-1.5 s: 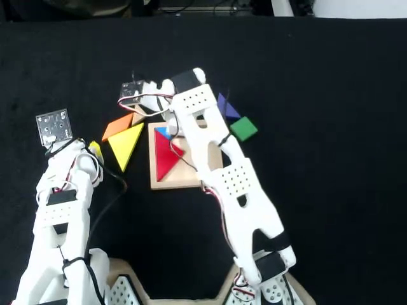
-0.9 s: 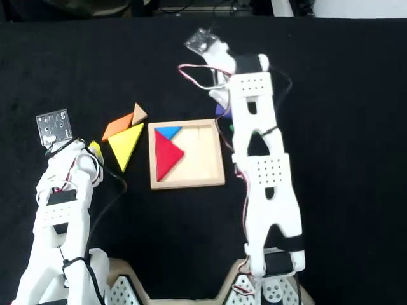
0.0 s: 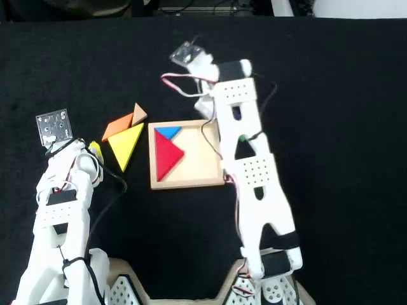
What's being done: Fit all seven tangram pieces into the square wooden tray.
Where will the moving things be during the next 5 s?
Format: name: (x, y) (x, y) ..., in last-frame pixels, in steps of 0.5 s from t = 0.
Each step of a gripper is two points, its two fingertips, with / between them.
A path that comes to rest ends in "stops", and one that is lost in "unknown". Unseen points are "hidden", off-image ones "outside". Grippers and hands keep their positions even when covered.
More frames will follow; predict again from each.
purple triangle: hidden hidden hidden hidden hidden (216, 107) (219, 162) (223, 216) stops
right gripper: (213, 119)/(234, 104) (215, 121)/(235, 104) (217, 122)/(235, 104) (217, 121)/(233, 105) (217, 112)/(229, 101) (225, 111)/(233, 103) (245, 135)/(249, 125) (265, 159)/(266, 147) (244, 188)/(251, 176) (227, 211)/(238, 200) (221, 212)/(235, 200)

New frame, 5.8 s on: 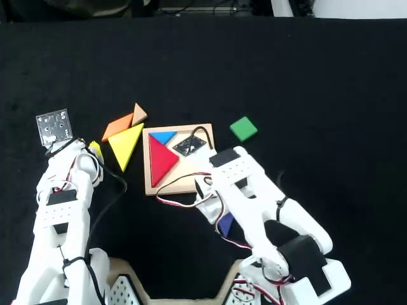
purple triangle: (223, 216) (222, 217) (221, 218) (220, 218) (221, 216) (223, 204) (215, 176) (200, 144) (195, 137) (200, 134) (197, 140)
right gripper: (212, 214)/(230, 201) (213, 214)/(230, 202) (213, 217)/(228, 205) (212, 218)/(226, 205) (213, 215)/(227, 203) (214, 203)/(228, 191) (207, 176)/(220, 165) (193, 147)/(206, 135) (189, 140)/(203, 128) (193, 138)/(207, 126) (191, 143)/(207, 130)

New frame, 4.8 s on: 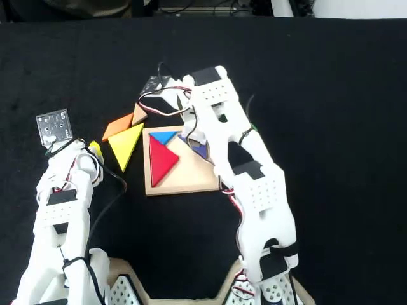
green square: (244, 129) (244, 129) (244, 129) (244, 129) (244, 129) (244, 129) (244, 129) (247, 128) (246, 128) (234, 128) (204, 136)
right gripper: (192, 140)/(209, 128) (189, 146)/(204, 133) (201, 140)/(212, 131) (232, 119)/(244, 110) (254, 115)/(267, 108) (253, 128)/(269, 121) (239, 126)/(261, 118) (239, 130)/(258, 121) (238, 131)/(254, 122) (226, 131)/(242, 121) (196, 140)/(212, 129)

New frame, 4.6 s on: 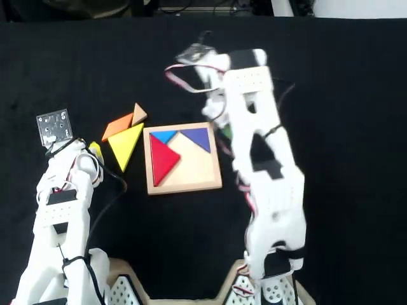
green square: (231, 128) (198, 138) (183, 141) (181, 142) (181, 144) (181, 144) (181, 144) (180, 144) (179, 143) stops
left gripper: (86, 147)/(94, 144) (86, 147)/(94, 144) (86, 147)/(94, 144) (86, 147)/(94, 144) (86, 147)/(94, 144) (86, 147)/(94, 144) (86, 147)/(94, 144) (86, 147)/(94, 144) (86, 147)/(94, 144) (86, 147)/(94, 144) (91, 147)/(103, 144)
right gripper: (223, 131)/(239, 121) (190, 142)/(205, 131) (176, 146)/(190, 135) (174, 146)/(191, 134) (173, 144)/(191, 132) (179, 138)/(195, 127) (184, 140)/(197, 131) (188, 141)/(198, 133) (188, 144)/(198, 136) (187, 149)/(197, 140) (193, 152)/(202, 144)

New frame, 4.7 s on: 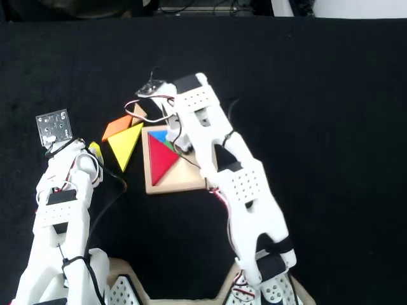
large yellow triangle: (125, 144) (125, 144) (124, 144) (124, 144) (121, 145) (118, 148) stops
left gripper: (86, 147)/(94, 144) (95, 146)/(109, 144) (103, 144)/(124, 144) (111, 143)/(139, 144) (106, 141)/(135, 144) (103, 141)/(131, 146) (103, 141)/(126, 150) (102, 141)/(122, 152) (102, 142)/(125, 152) (103, 144)/(129, 152) (106, 141)/(125, 155)
right gripper: (187, 151)/(196, 142) (196, 153)/(206, 145) (206, 154)/(215, 148) (215, 156)/(225, 151) (215, 156)/(224, 151) (214, 156)/(224, 151) (214, 156)/(224, 151) (214, 156)/(224, 151) (214, 157)/(224, 152) (214, 158)/(224, 152) (220, 155)/(229, 150)

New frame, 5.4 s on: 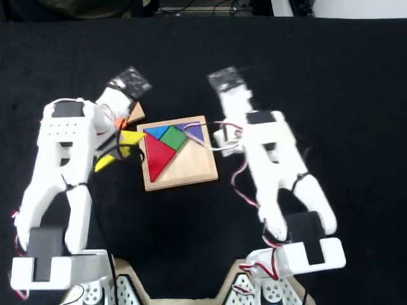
large yellow triangle: (116, 146) (174, 160) (180, 165) (180, 169) (180, 169) (179, 169) (177, 170) stops
left gripper: (108, 137)/(121, 156) (168, 149)/(173, 171) (174, 154)/(179, 175) (174, 154)/(181, 178) (177, 143)/(185, 162) (176, 142)/(185, 154) (161, 145)/(169, 156) (131, 130)/(139, 138) (102, 114)/(109, 121) (100, 120)/(111, 130) (106, 124)/(121, 140)
right gripper: (228, 151)/(237, 146) (284, 139)/(294, 140) (284, 139)/(294, 140) (284, 139)/(294, 140) (284, 139)/(294, 140) (284, 139)/(294, 140) (284, 139)/(293, 140) (282, 140)/(291, 141) (280, 142)/(289, 142) stops

